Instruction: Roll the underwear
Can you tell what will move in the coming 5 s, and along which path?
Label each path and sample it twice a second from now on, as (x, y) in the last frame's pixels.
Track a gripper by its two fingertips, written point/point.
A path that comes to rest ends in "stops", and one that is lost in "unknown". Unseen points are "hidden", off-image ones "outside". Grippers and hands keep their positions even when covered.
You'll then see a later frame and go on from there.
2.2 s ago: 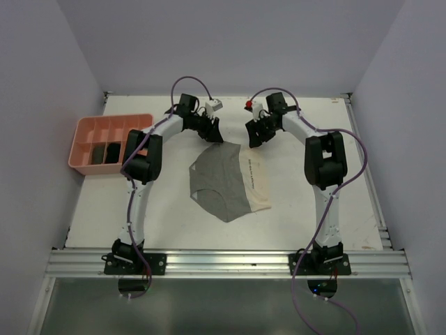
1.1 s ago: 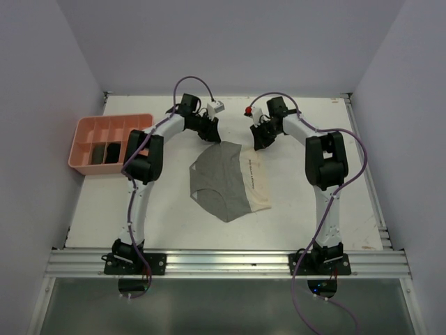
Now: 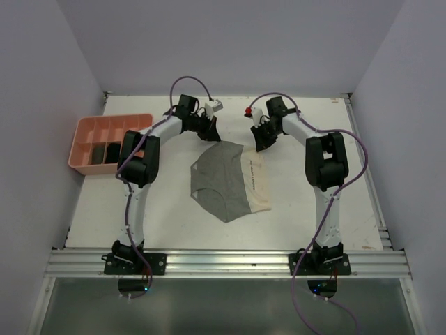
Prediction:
grey underwear with cream waistband: (230, 181) (230, 181) (230, 181) (230, 181) (231, 180) (230, 179) (230, 180) (231, 187) (231, 192) stops
robot's left gripper: (220, 140)/(220, 140) (218, 135)/(223, 141) (223, 136)/(225, 144) (225, 138)/(227, 146) (226, 144)/(226, 144) (224, 142)/(224, 142) (220, 148)/(220, 148) (224, 169)/(224, 169) (222, 187)/(222, 187) (226, 199)/(226, 199) (227, 190)/(228, 201)
robot's right gripper: (258, 150)/(258, 150) (254, 151)/(254, 151) (251, 143)/(251, 143) (252, 145)/(252, 145) (252, 143)/(252, 143) (257, 145)/(257, 145) (261, 151)/(261, 151) (264, 159)/(264, 159) (267, 178)/(267, 178) (267, 188)/(267, 188) (269, 182)/(271, 179)

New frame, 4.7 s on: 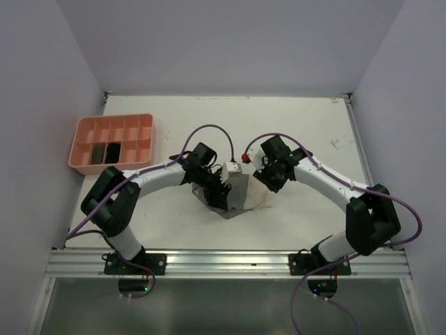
robot's left gripper: (226, 199)/(228, 209) (210, 171)/(213, 177) (170, 161)/(186, 173) (169, 169)/(185, 182) (178, 172)/(193, 185) (180, 171)/(196, 183) stops
robot's right gripper: (270, 189)/(274, 184) (260, 182)/(262, 180) (263, 193)/(269, 194) (263, 198)/(268, 200) (263, 198)/(268, 201) (262, 196)/(265, 198) (262, 202)/(265, 205) (263, 204)/(263, 204) (270, 198)/(270, 198) (274, 204)/(274, 204) (272, 207)/(273, 207)

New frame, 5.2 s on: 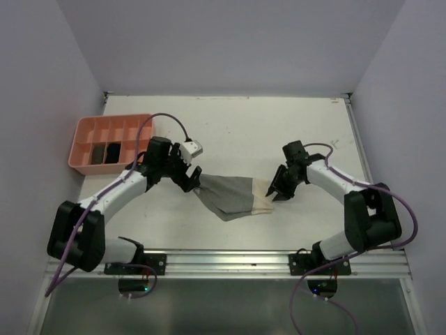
robot's left gripper: (186, 167)/(199, 184) (208, 193)/(207, 203) (225, 209)/(224, 218) (229, 213)/(228, 216) (229, 213)/(229, 214) (229, 212)/(229, 218) (229, 214)/(229, 214) (229, 219)/(229, 219) (228, 211)/(228, 222) (204, 180)/(207, 184) (199, 182)/(203, 191)
robot's right gripper: (267, 195)/(273, 199) (270, 204)/(271, 204) (268, 211)/(269, 211) (269, 212)/(269, 212) (270, 213)/(270, 213) (273, 214)/(273, 215) (274, 214)/(274, 214) (276, 213)/(276, 213) (269, 190)/(270, 191) (253, 184)/(256, 185) (244, 155)/(248, 156)

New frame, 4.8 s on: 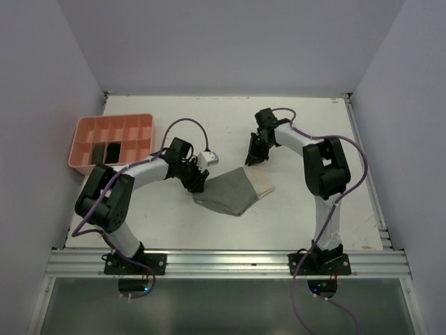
robot's left gripper: (200, 185)/(203, 190) (206, 169)/(208, 174) (199, 188)/(200, 190) (201, 177)/(203, 183) (199, 184)/(202, 189) (210, 164)/(214, 174) (213, 183)/(220, 186) (211, 176)/(217, 179) (214, 191)/(218, 196) (216, 179)/(219, 195) (222, 190)/(219, 202)
robot's right gripper: (246, 163)/(249, 164) (247, 164)/(248, 164) (250, 187)/(251, 188) (245, 168)/(247, 169) (250, 176)/(252, 176) (249, 164)/(259, 167) (235, 181)/(246, 193) (244, 176)/(254, 187) (245, 193)/(255, 201) (251, 188)/(255, 190) (241, 189)/(245, 191)

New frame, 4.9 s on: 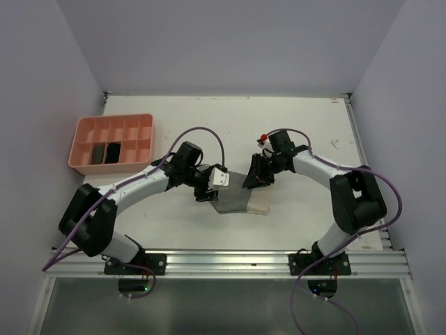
grey underwear with cream waistband: (236, 191) (235, 191) (234, 191) (234, 192) (233, 196) (233, 197) (232, 198) (231, 199) (228, 204) (228, 203) (227, 200)
robot's left gripper: (220, 184)/(218, 200) (224, 206)/(221, 216) (225, 209)/(224, 212) (222, 212)/(222, 212) (222, 214)/(222, 214) (220, 215)/(218, 217) (222, 213)/(220, 218) (220, 216)/(220, 216) (226, 205)/(226, 205) (224, 202)/(224, 202) (225, 192)/(225, 192)
robot's right gripper: (243, 186)/(247, 187) (238, 199)/(242, 200) (237, 201)/(240, 202) (238, 202)/(241, 202) (236, 188)/(239, 188) (238, 195)/(241, 195) (239, 196)/(242, 197) (238, 195)/(241, 195) (235, 205)/(237, 205) (235, 178)/(237, 178) (234, 187)/(236, 187)

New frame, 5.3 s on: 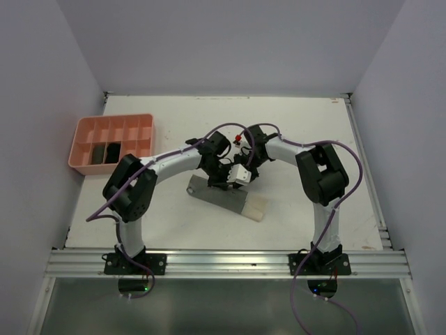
grey underwear with cream waistband: (226, 198) (226, 195) (226, 193) (226, 191) (227, 191) (227, 191) (227, 192) (227, 192) (229, 189) stops
robot's left gripper: (227, 189)/(227, 189) (227, 185)/(227, 185) (228, 181)/(228, 181) (230, 178)/(230, 178) (230, 178)/(230, 178) (235, 165)/(231, 182) (230, 131)/(235, 155) (201, 163)/(213, 175) (210, 158)/(219, 168) (212, 135)/(225, 148) (214, 155)/(217, 156)
robot's right gripper: (234, 187)/(236, 187) (233, 188)/(235, 188) (233, 188)/(234, 188) (233, 188)/(234, 188) (235, 189)/(236, 189) (254, 179)/(256, 179) (245, 176)/(246, 176) (242, 208)/(242, 208) (234, 216)/(234, 216) (221, 177)/(225, 177) (234, 182)/(234, 182)

